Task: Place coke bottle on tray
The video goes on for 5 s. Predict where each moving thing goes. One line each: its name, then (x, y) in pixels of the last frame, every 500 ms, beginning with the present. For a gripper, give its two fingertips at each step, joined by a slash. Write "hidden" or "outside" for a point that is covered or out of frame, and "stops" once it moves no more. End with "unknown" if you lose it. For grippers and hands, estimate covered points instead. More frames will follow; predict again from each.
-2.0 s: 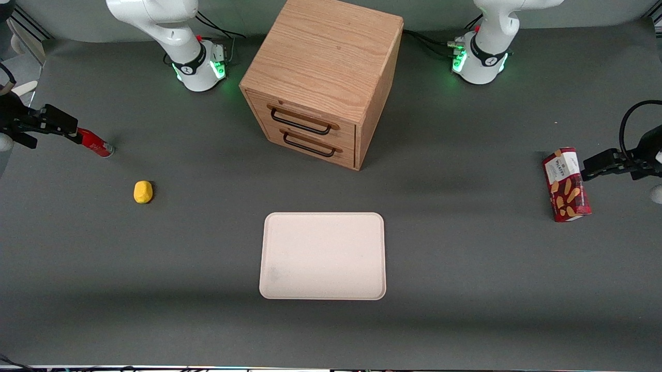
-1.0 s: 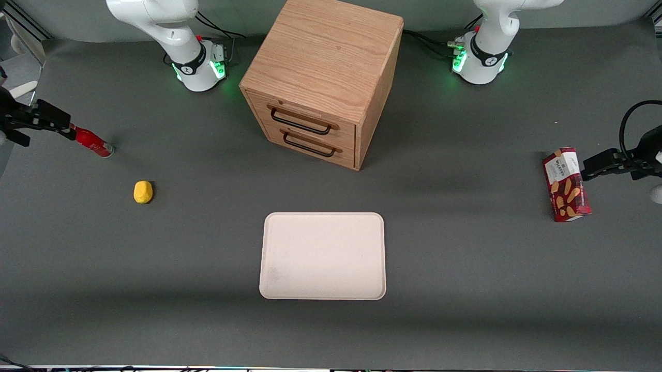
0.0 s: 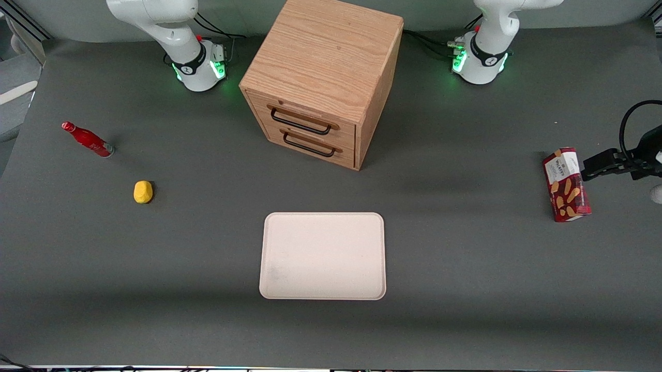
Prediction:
gripper: outside outside outside outside/(13, 80) (7, 118)/(41, 110) (35, 127)/(64, 120) (52, 133)/(80, 127) (54, 133)/(82, 126) (58, 133)/(83, 127) (70, 134)/(78, 132) (70, 134)/(78, 132)

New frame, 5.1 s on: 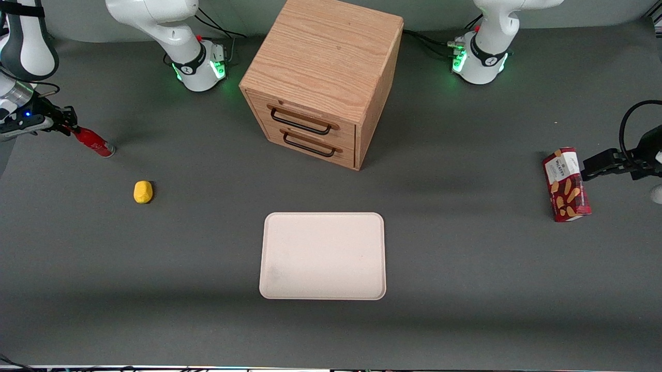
red coke bottle: (90, 141) (62, 134) (19, 113) (1, 111) (31, 136) (102, 162) (178, 179) (224, 192) (251, 212) (261, 230) (265, 239)
gripper: (70, 134)/(79, 132) (40, 130)/(49, 127) outside outside outside (65, 157)/(78, 152) (160, 175)/(173, 173) (213, 185)/(226, 185) (231, 205)/(243, 205) (242, 233)/(254, 233) (248, 251)/(259, 251)

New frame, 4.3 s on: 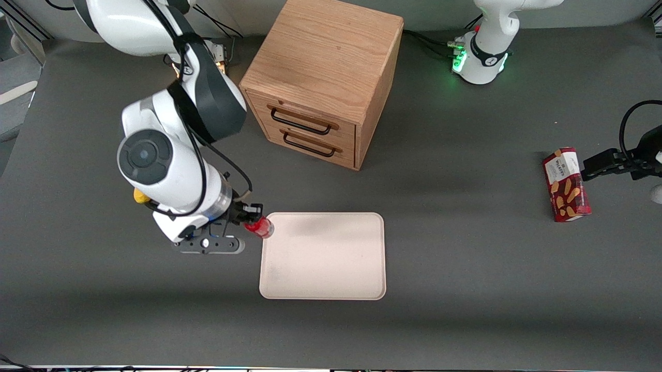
red coke bottle: (260, 225) (263, 235) (267, 244) (270, 251) stops
gripper: (240, 222)/(252, 222) (245, 246)/(256, 247) (252, 251)/(262, 251) (256, 251)/(266, 252) (252, 251)/(270, 252) (242, 248)/(274, 250) (214, 211)/(251, 212) (165, 171)/(205, 173) (100, 159)/(139, 159) (66, 151)/(103, 150) (63, 157)/(101, 154)

